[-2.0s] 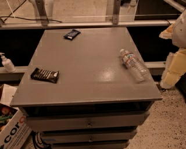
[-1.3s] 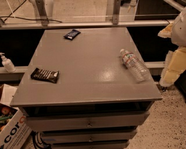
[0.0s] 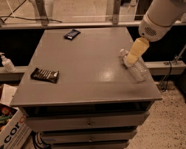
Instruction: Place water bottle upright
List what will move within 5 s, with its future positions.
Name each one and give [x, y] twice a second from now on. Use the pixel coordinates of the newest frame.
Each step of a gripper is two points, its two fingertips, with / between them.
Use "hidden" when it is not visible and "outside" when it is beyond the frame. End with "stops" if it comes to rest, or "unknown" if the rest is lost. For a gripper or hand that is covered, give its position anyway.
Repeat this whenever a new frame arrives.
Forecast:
clear plastic water bottle: [135, 65] [135, 65] [135, 65] [135, 65] [135, 65] [135, 65] [135, 65] [135, 65] [135, 65] [133, 59] [131, 53]
robot gripper with yellow fingers: [128, 64]/[151, 33] [127, 63]/[151, 32] [126, 61]/[151, 31] [120, 53]/[147, 33] [114, 49]/[145, 36] [111, 53]/[144, 41] [110, 59]/[144, 47] [116, 61]/[140, 52] [121, 62]/[137, 56] [120, 56]/[135, 50] [118, 50]/[133, 44]

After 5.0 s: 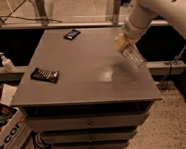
clear plastic water bottle: [131, 53] [127, 48] [121, 44] [119, 41] [120, 40] [119, 35] [118, 30] [120, 27] [119, 26] stops
robot gripper with yellow fingers: [118, 50]/[133, 44] [113, 43]/[126, 37] [109, 38]/[120, 32] [107, 34]/[117, 29] [110, 31]/[119, 26] [112, 25]/[119, 22] [113, 19]/[119, 17] [117, 17]/[121, 13] [116, 16]/[121, 13] [117, 16]/[122, 12] [118, 20]/[123, 14]

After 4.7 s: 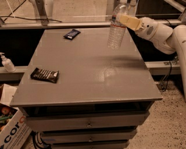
clear plastic water bottle: [118, 25] [120, 26] [120, 30] [119, 36] [118, 43] [116, 46] [116, 46] [117, 45] [115, 42] [113, 37] [112, 38]
robot gripper with yellow fingers: [117, 17]/[122, 13] [118, 21]/[123, 15] [118, 27]/[123, 19] [117, 34]/[122, 26] [115, 40]/[120, 32] [114, 43]/[119, 36] [114, 44]/[119, 37] [114, 44]/[119, 37] [119, 53]/[123, 37] [125, 61]/[126, 37] [127, 60]/[129, 37]

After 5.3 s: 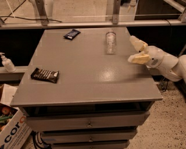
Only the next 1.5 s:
robot gripper with yellow fingers: [129, 60]/[131, 38] [131, 56]/[137, 38] [132, 52]/[142, 38] [127, 44]/[145, 34]

